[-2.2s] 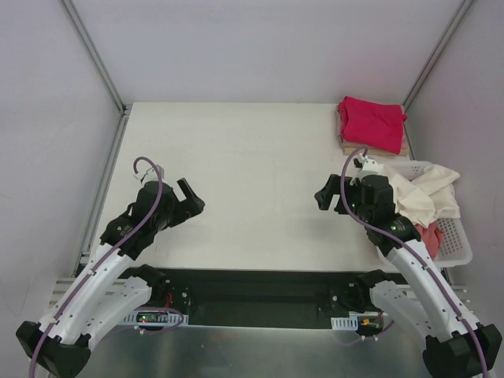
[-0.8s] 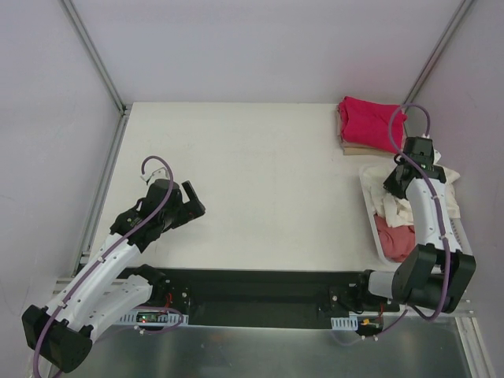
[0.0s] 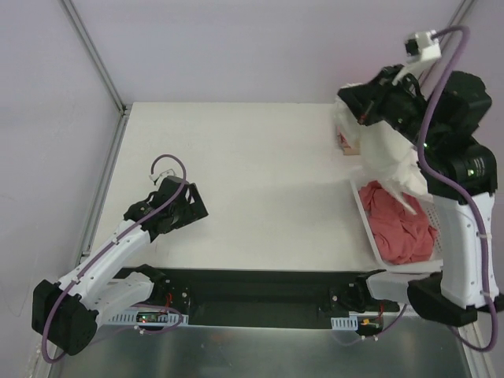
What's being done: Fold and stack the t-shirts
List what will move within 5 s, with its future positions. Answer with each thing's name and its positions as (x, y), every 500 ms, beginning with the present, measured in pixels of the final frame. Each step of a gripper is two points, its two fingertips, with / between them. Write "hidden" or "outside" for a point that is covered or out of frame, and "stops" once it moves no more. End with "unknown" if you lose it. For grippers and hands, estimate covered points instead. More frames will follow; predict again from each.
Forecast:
cream t-shirt: (383, 150) (260, 146) (257, 184) (258, 193) (258, 192) (256, 195) (252, 199) (252, 199) (249, 198) (247, 197) (249, 194)
robot's left gripper: (179, 222)/(205, 211) (178, 219)/(203, 207) (176, 219)/(201, 208) (179, 220)/(194, 211) (198, 211)/(198, 211) (196, 195)/(197, 195) (190, 193)/(190, 193) (187, 191)/(187, 191) (186, 189)/(186, 188) (185, 187)/(185, 187) (132, 151)/(133, 151)
robot's right gripper: (340, 90)/(340, 90) (277, 66)/(278, 66) (303, 143)/(328, 142) (308, 173)/(336, 171) (308, 203)/(335, 201) (307, 216)/(332, 215) (297, 195)/(318, 194) (299, 178)/(316, 178) (306, 172)/(310, 172) (309, 167)/(310, 167) (360, 128)/(361, 128)

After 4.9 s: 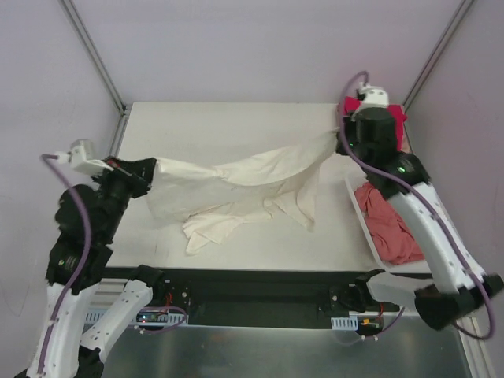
cream t-shirt: (239, 191) (279, 203) (230, 222) (232, 206) (234, 193) (235, 188) (235, 176) stops
robot's left gripper: (153, 157)/(153, 157) (28, 186)/(28, 187) (110, 55)/(110, 55) (171, 116)/(197, 115) (160, 146)/(187, 138) (157, 210)/(180, 196) (165, 171)/(186, 159) (170, 155)/(192, 146) (158, 174)/(184, 162) (179, 254)/(198, 239) (177, 263)/(194, 249)
robot's right gripper: (340, 135)/(340, 135) (454, 155)/(455, 155) (390, 107)/(390, 107) (310, 133)/(334, 134) (298, 147)/(324, 146) (287, 180)/(310, 179) (292, 186)/(316, 187) (293, 188)/(316, 190) (301, 181)/(327, 184) (314, 204)/(340, 209) (315, 205)/(341, 211)

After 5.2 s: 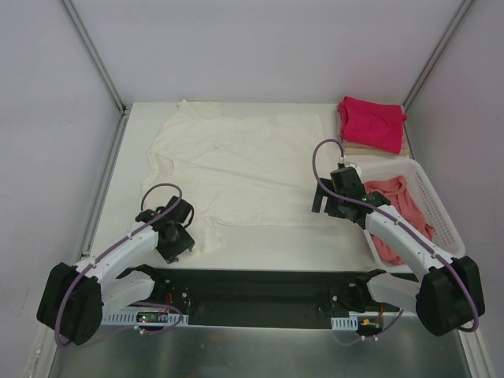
cream t-shirt: (235, 176) (235, 176) (235, 176) (235, 178) (236, 182) (238, 190) (239, 189) (241, 178) (243, 172) stops
robot's left gripper: (177, 258)/(188, 250) (184, 246)/(184, 246) (183, 245)/(183, 244) (183, 242)/(183, 241) (182, 245)/(182, 244) (181, 250)/(181, 249) (181, 241)/(181, 241) (183, 195)/(184, 194) (190, 162)/(191, 161) (195, 151)/(211, 150) (184, 159)/(210, 154)
robot's right gripper: (315, 207)/(341, 212) (319, 209)/(345, 217) (323, 217)/(341, 225) (330, 221)/(333, 222) (331, 234)/(332, 234) (336, 246)/(337, 247) (339, 234)/(339, 234) (341, 202)/(341, 202) (339, 187)/(339, 187) (335, 183)/(340, 184) (304, 180)/(330, 181)

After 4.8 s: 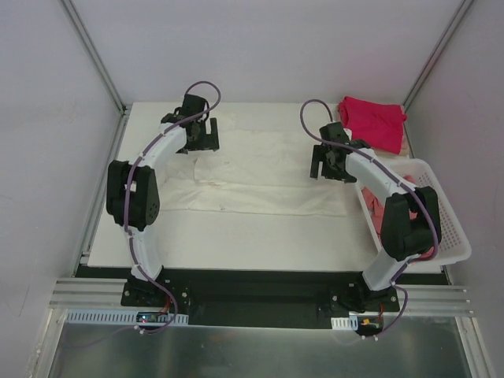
cream t-shirt: (244, 169) (244, 169) (244, 169) (244, 169) (244, 169) (244, 170) (243, 174) (239, 196) (236, 206) stops
robot's left gripper: (189, 151)/(215, 149) (187, 187)/(210, 178) (208, 176)/(212, 174) (225, 159)/(227, 158) (220, 159)/(243, 159) (186, 182)/(210, 174) (177, 206)/(198, 193) (169, 237)/(188, 219) (158, 233)/(176, 212) (164, 154)/(185, 137) (188, 127)/(212, 122)
robot's right gripper: (318, 178)/(344, 180) (295, 200)/(320, 199) (295, 207)/(321, 206) (295, 207)/(321, 207) (298, 205)/(323, 204) (298, 204)/(323, 204) (301, 210)/(326, 213) (298, 237)/(323, 239) (302, 232)/(328, 234) (307, 219)/(335, 220) (309, 221)/(337, 222)

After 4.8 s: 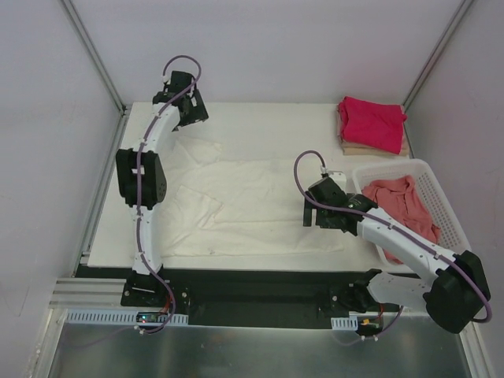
cream t-shirt: (236, 206) (236, 206) (236, 206) (236, 206) (236, 206) (236, 206) (238, 207) (239, 208) (239, 213) (240, 218) (239, 221)
robot's left gripper: (180, 128)/(203, 120) (188, 138)/(210, 135) (195, 142)/(205, 140) (200, 144)/(201, 144) (198, 139)/(198, 139) (193, 152)/(194, 152) (191, 154)/(191, 154) (189, 160)/(189, 160) (184, 170)/(184, 170) (178, 190)/(179, 190) (177, 208)/(178, 208)
robot's right gripper: (309, 220)/(337, 221) (308, 224)/(335, 224) (306, 224)/(333, 224) (309, 220)/(337, 221) (309, 162)/(335, 169) (310, 150)/(331, 156) (316, 154)/(328, 158) (323, 160)/(324, 160) (323, 169)/(323, 169) (325, 180)/(325, 180) (326, 185)/(326, 185)

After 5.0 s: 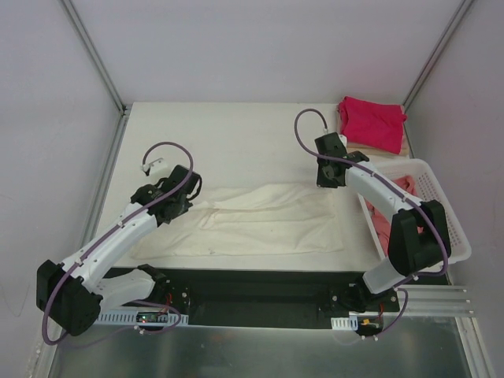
cream t-shirt: (239, 221) (238, 222) (238, 222) (238, 222) (229, 237) (229, 238) (232, 234) (245, 220) (265, 196) (269, 188) (269, 187)
robot's left gripper: (177, 206)/(177, 206) (166, 239)/(189, 228) (169, 220)/(196, 206) (196, 213)/(222, 205) (178, 251)/(204, 237) (170, 262)/(195, 246) (176, 247)/(199, 231) (213, 189)/(235, 178) (266, 139)/(284, 130) (255, 131)/(273, 122) (235, 141)/(258, 135)
robot's right gripper: (326, 184)/(326, 184) (329, 192)/(334, 193) (308, 197)/(334, 198) (286, 212)/(310, 212) (288, 213)/(312, 213) (288, 212)/(313, 212) (272, 205)/(295, 203) (281, 222)/(305, 221) (275, 254)/(297, 247) (283, 238)/(308, 233) (296, 244)/(321, 245)

